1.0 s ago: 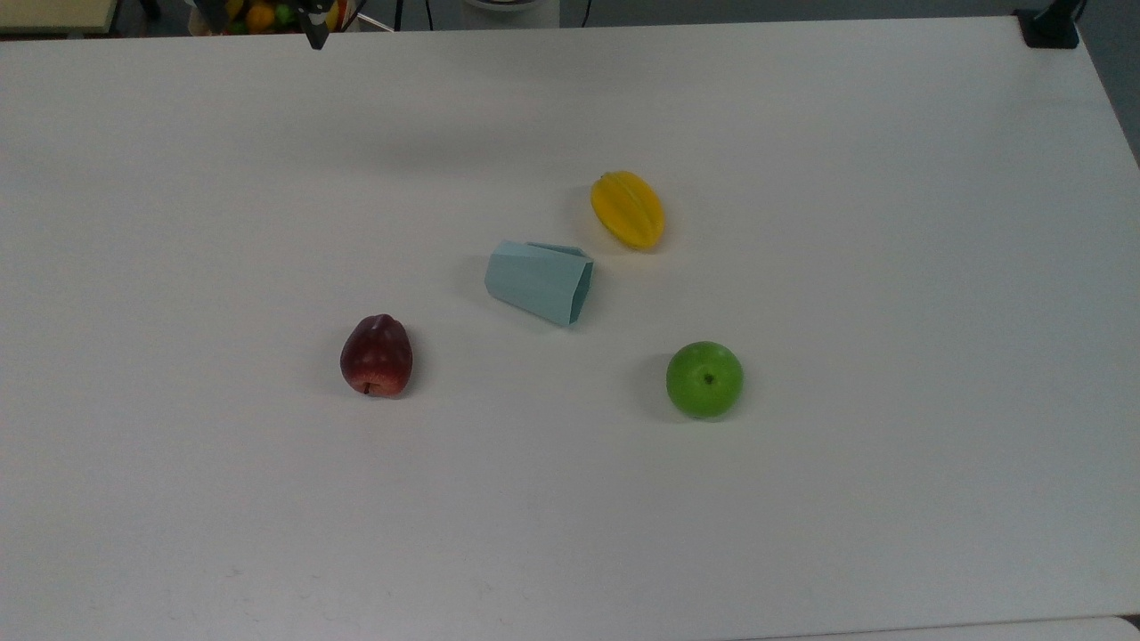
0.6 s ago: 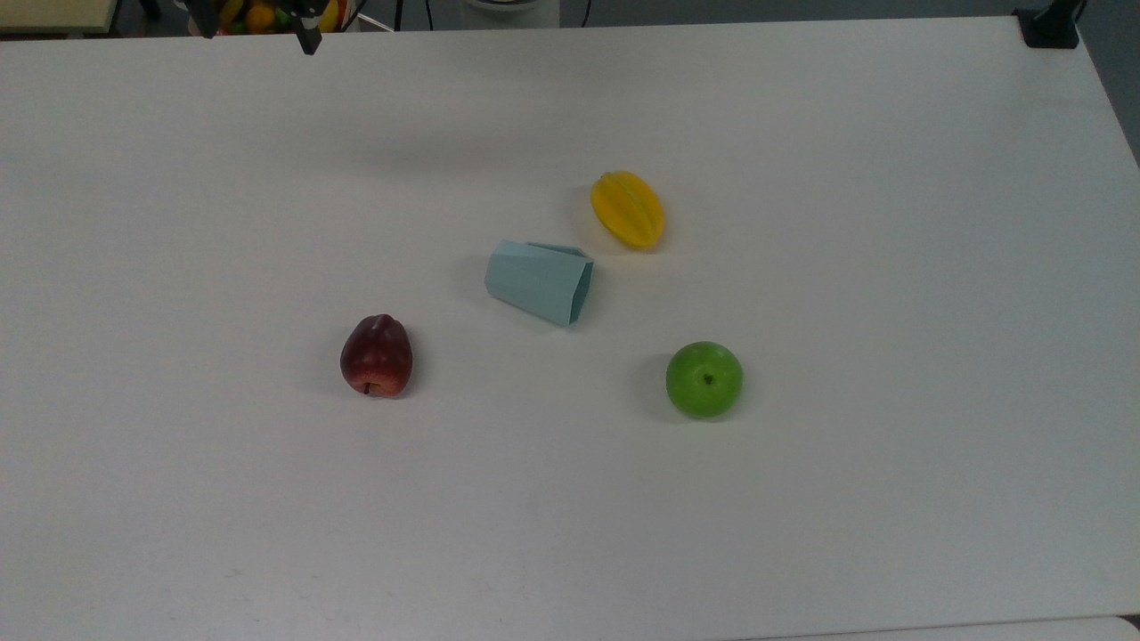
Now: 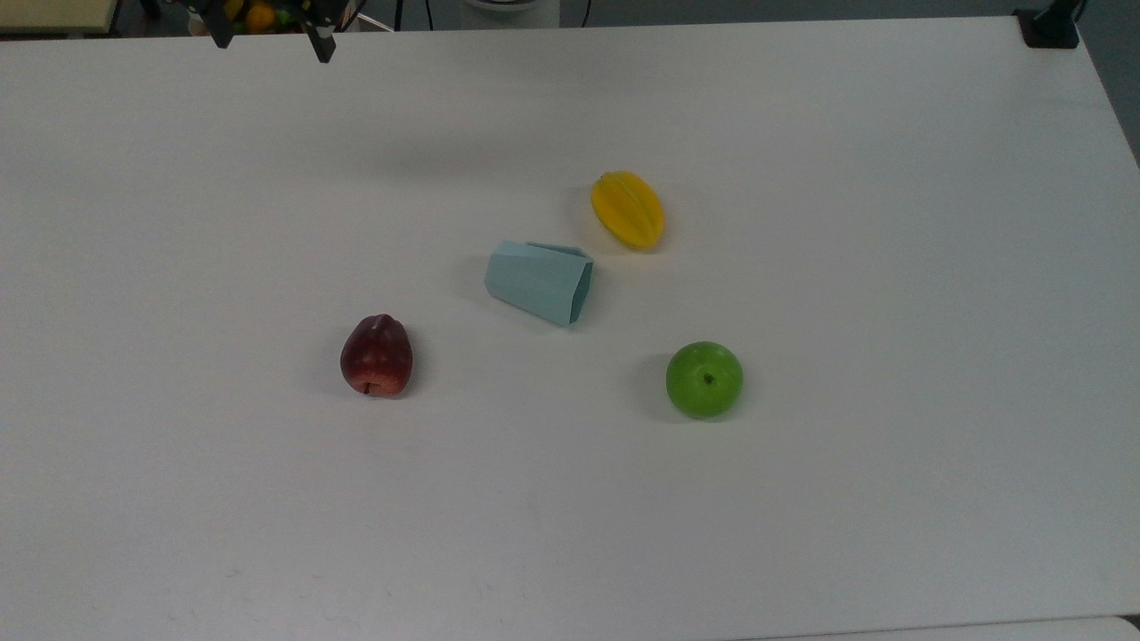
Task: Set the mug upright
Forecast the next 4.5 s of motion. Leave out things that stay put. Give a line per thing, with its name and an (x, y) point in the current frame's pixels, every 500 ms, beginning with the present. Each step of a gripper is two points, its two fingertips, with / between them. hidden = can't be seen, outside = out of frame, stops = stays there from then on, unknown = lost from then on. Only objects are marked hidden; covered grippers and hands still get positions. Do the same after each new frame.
light blue faceted mug: (540, 283) (540, 283) (540, 283) (540, 283) (535, 283) (533, 283) (537, 282) (571, 284) (559, 292) (533, 294)
gripper: (235, 43)/(326, 59) (349, 113)/(443, 138) (448, 176)/(534, 203) (511, 225)/(583, 251) (526, 249)/(593, 277) (522, 256)/(576, 279) (521, 264)/(561, 281) (532, 270)/(543, 275) (520, 286)/(531, 290) (458, 264)/(503, 278)

